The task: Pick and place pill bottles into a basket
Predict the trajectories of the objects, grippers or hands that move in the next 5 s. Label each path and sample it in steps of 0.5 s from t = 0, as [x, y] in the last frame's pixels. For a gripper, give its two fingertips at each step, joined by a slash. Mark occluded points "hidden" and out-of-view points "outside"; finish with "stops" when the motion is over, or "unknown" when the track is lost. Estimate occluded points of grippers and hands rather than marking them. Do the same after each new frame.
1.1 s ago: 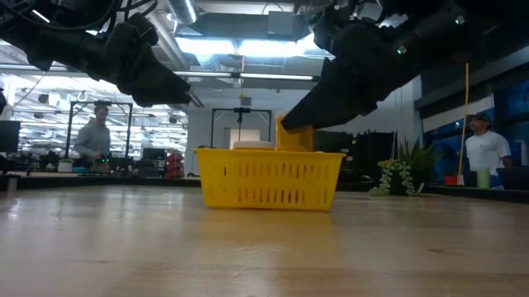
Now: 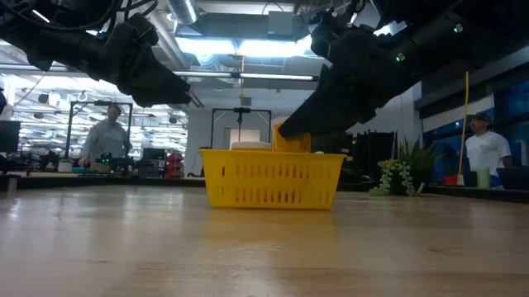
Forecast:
orange pill bottle with white cap: [292, 153] [294, 162] [295, 170] stops
robot's left gripper: [191, 100]/[190, 89] [191, 100]/[190, 89] [191, 100]/[190, 89] [191, 96]/[185, 84] [186, 73]/[185, 72] [154, 65]/[154, 65] [137, 74]/[137, 74] [140, 66]/[140, 66] [144, 74]/[144, 74] stops
robot's right gripper: [281, 137]/[285, 141] [281, 138]/[286, 143] [278, 126]/[283, 132] [289, 57]/[291, 69] [300, 68]/[301, 69] [311, 79]/[311, 79] [335, 72]/[335, 72] [359, 78]/[359, 78] [367, 72]/[367, 72] [398, 80]/[398, 80] [409, 83]/[409, 83]

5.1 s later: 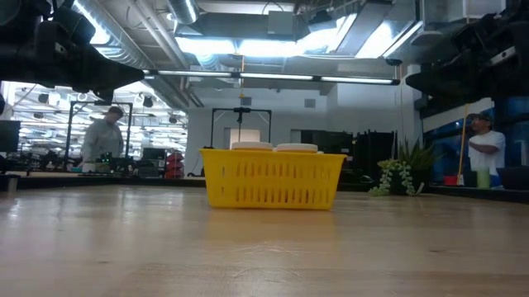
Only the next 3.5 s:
robot's right gripper: [409, 83]/[408, 83] [409, 83]/[408, 84] [420, 84]/[419, 85] [437, 70]/[435, 72] stops

